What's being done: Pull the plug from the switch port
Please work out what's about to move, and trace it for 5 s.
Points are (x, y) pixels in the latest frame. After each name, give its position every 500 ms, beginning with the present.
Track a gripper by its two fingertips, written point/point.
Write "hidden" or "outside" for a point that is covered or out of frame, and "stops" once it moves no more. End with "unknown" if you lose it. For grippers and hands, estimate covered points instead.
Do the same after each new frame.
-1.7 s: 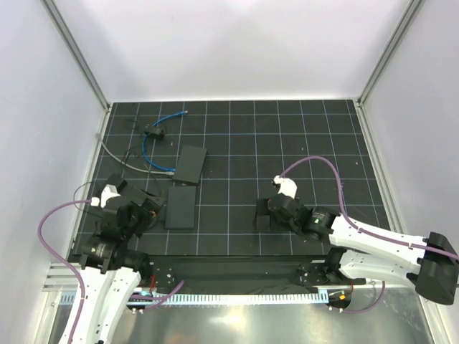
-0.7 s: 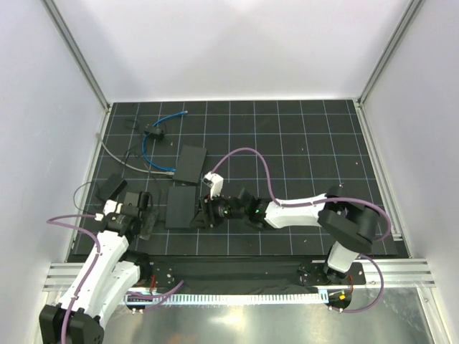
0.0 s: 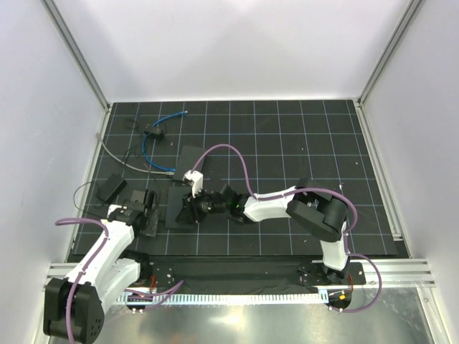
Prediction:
left gripper: (158, 214)/(155, 235) (157, 215)/(154, 233) (156, 216)/(153, 233) (153, 218)/(150, 234) (152, 219)/(150, 234) (152, 219)/(150, 235) stops
right gripper: (177, 221)/(182, 216) (178, 220)/(183, 216) (179, 219)/(183, 216) (177, 216)/(181, 213) (173, 217)/(174, 210) (166, 220)/(163, 209) (160, 220)/(156, 210) (158, 220)/(154, 209) (160, 220)/(156, 209) (167, 220)/(162, 209) (172, 216)/(172, 209)

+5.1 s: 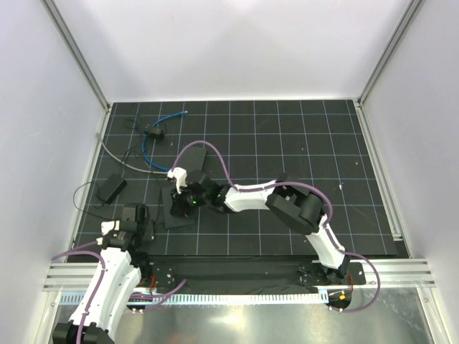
black network switch: (179, 207) (179, 207) (179, 207) (177, 208) (175, 210) (173, 212) (179, 219) (195, 234) (195, 234) (191, 233) (186, 234)
black power plug: (158, 224) (158, 224) (158, 224) (157, 224) (153, 225) (150, 225) (154, 224) (169, 223) (169, 223) (165, 223) (161, 223)
left gripper: (154, 222)/(153, 238) (154, 222)/(153, 238) (154, 222)/(153, 238) (153, 222)/(152, 238) (150, 221)/(149, 237) (148, 220)/(147, 235) (146, 217)/(144, 232) (145, 209)/(142, 228) (157, 208)/(152, 224) (164, 213)/(156, 227) (167, 212)/(157, 225)
right gripper: (171, 214)/(174, 209) (161, 216)/(162, 209) (161, 215)/(161, 208) (161, 215)/(159, 207) (159, 215)/(158, 208) (158, 215)/(157, 208) (164, 214)/(163, 206) (191, 217)/(187, 204) (219, 224)/(214, 208) (212, 231)/(214, 218) (199, 218)/(203, 208)

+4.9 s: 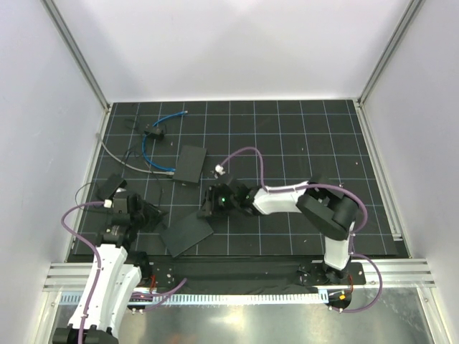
black network switch: (186, 234) (186, 233) (186, 233) (186, 232) (184, 227) (195, 210) (194, 210) (192, 210) (191, 210) (190, 210) (187, 210)
black power plug: (161, 223) (162, 223) (162, 223) (163, 222) (162, 223) (187, 231) (185, 231) (181, 230) (178, 230) (176, 230) (172, 230)
left gripper: (166, 213)/(156, 226) (175, 209)/(162, 221) (185, 205)/(168, 216) (191, 206)/(171, 216) (189, 203)/(171, 214) (185, 201)/(169, 213) (183, 209)/(168, 224) (181, 217)/(167, 235) (175, 225)/(164, 243) (169, 227)/(162, 247) (171, 227)/(165, 241)
right gripper: (199, 216)/(202, 207) (200, 225)/(204, 214) (201, 234)/(206, 220) (202, 237)/(209, 223) (202, 225)/(207, 214) (193, 192)/(197, 181) (198, 202)/(201, 190) (204, 214)/(206, 201) (205, 218)/(206, 204) (202, 217)/(201, 202) (198, 221)/(198, 206)

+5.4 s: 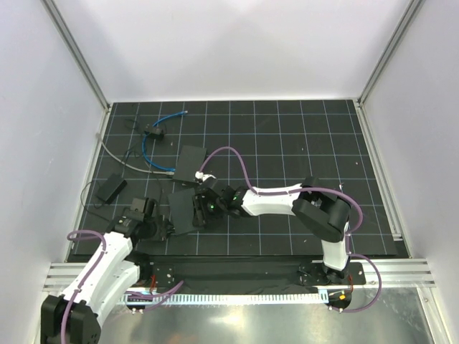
black power plug: (167, 230) (168, 230) (168, 230) (168, 230) (167, 230) (166, 230) (162, 230) (155, 216) (145, 200) (139, 202) (140, 209)
left gripper: (172, 226)/(168, 236) (173, 227)/(168, 236) (173, 227)/(169, 236) (173, 227)/(169, 236) (171, 227)/(166, 237) (169, 227)/(164, 238) (165, 227)/(161, 240) (155, 213)/(153, 228) (144, 195)/(142, 208) (140, 193)/(136, 204) (140, 193)/(131, 209)
right gripper: (195, 226)/(194, 209) (189, 213)/(185, 198) (182, 218)/(176, 203) (176, 216)/(165, 199) (170, 223)/(159, 207) (168, 225)/(158, 209) (169, 227)/(157, 211) (172, 222)/(160, 206) (189, 200)/(181, 182) (207, 197)/(200, 177) (208, 211)/(201, 193)

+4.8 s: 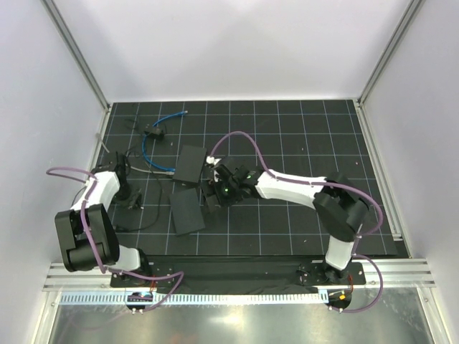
left gripper: (141, 195)/(133, 208) (140, 188)/(126, 211) (143, 187)/(132, 206) (165, 213)/(152, 229) (176, 218)/(163, 236) (184, 223)/(170, 241) (182, 224)/(169, 241) (176, 226)/(165, 242) (176, 230)/(166, 247) (180, 214)/(169, 231) (183, 206)/(171, 223)
right gripper: (212, 211)/(204, 193) (199, 213)/(195, 195) (193, 215)/(191, 198) (196, 200)/(194, 183) (188, 200)/(186, 183) (180, 198)/(179, 181) (178, 200)/(177, 184) (183, 204)/(181, 187) (193, 206)/(193, 190) (204, 218)/(203, 203) (207, 214)/(206, 198)

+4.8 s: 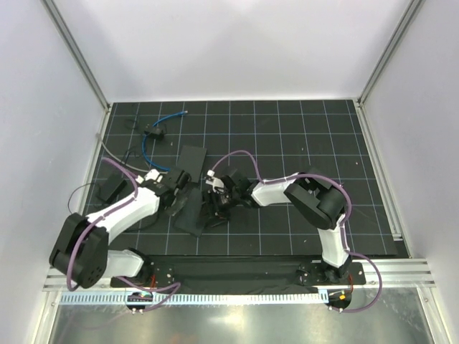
black network switch: (194, 213) (194, 211) (194, 211) (194, 212) (195, 220) (187, 223) stops
left gripper: (186, 199)/(174, 215) (179, 214)/(167, 232) (176, 222)/(164, 240) (176, 223)/(165, 241) (173, 221)/(163, 239) (170, 212)/(158, 232) (170, 188)/(158, 206) (166, 173)/(157, 189) (165, 175)/(159, 195) (167, 176)/(163, 196) (169, 177)/(165, 195)
right gripper: (205, 225)/(203, 209) (209, 200)/(209, 184) (209, 192)/(211, 176) (208, 199)/(210, 183) (210, 216)/(212, 201) (204, 226)/(206, 210) (210, 209)/(206, 191) (208, 171)/(204, 151) (192, 162)/(193, 148) (183, 156)/(187, 146) (183, 156)/(186, 146)

